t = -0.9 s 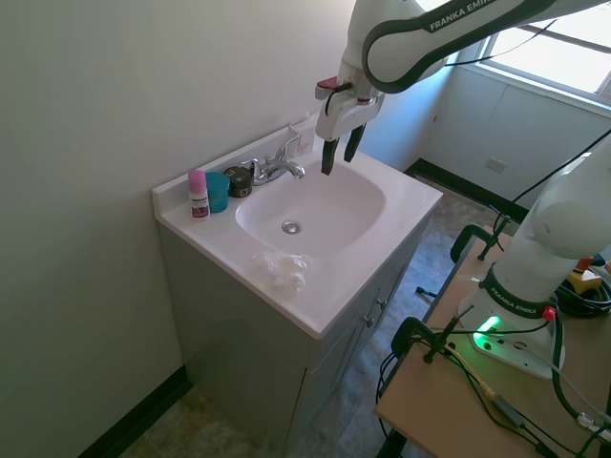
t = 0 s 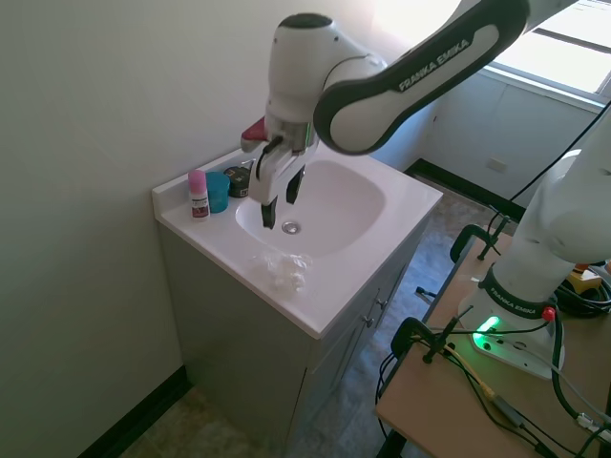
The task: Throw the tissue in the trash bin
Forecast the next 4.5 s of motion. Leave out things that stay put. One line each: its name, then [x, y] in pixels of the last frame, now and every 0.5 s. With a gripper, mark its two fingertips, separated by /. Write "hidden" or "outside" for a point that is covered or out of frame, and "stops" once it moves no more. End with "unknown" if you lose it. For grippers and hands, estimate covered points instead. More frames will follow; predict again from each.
crumpled white tissue: [284, 270] [289, 269] [293, 267] [295, 262] [291, 250] [303, 223] [346, 163] [388, 103] [379, 125] [367, 140]
black two-finger robot gripper: [269, 228]/[290, 202] [271, 245]/[290, 220] [274, 262]/[290, 237] [274, 268]/[288, 247] [273, 253]/[283, 239] [289, 222]/[295, 215] [339, 158]/[345, 154] [389, 93]/[395, 94] [378, 114]/[383, 115] [367, 127]/[374, 129]

